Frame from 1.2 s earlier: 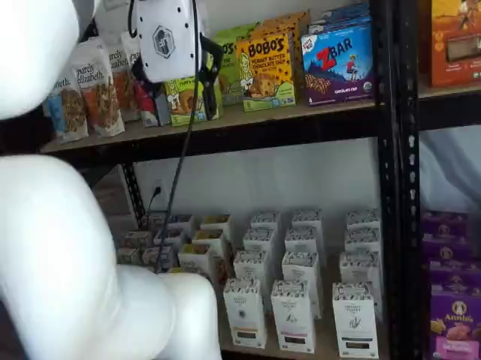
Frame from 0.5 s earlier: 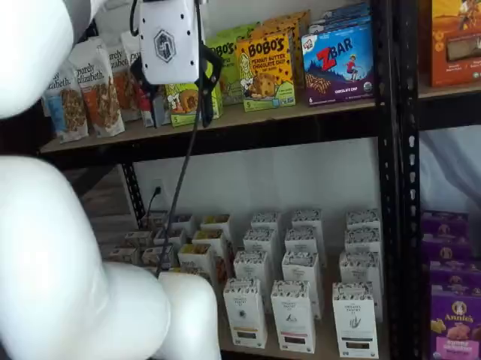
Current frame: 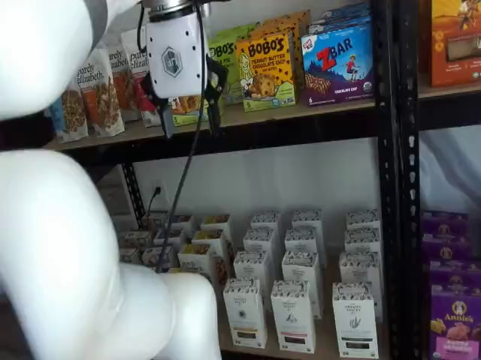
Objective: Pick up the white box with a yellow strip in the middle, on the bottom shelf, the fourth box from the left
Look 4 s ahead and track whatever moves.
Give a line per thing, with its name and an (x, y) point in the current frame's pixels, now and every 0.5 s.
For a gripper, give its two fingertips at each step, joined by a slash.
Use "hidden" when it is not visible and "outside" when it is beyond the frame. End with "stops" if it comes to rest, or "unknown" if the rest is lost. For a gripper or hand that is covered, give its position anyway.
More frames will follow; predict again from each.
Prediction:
gripper: (171, 127)/(213, 125) (185, 145)/(224, 141) (191, 170)/(226, 167) (193, 194)/(226, 190) (195, 208)/(226, 206) (206, 217)/(236, 213) (209, 227)/(238, 225) (209, 238)/(237, 238) (210, 249)/(238, 249)

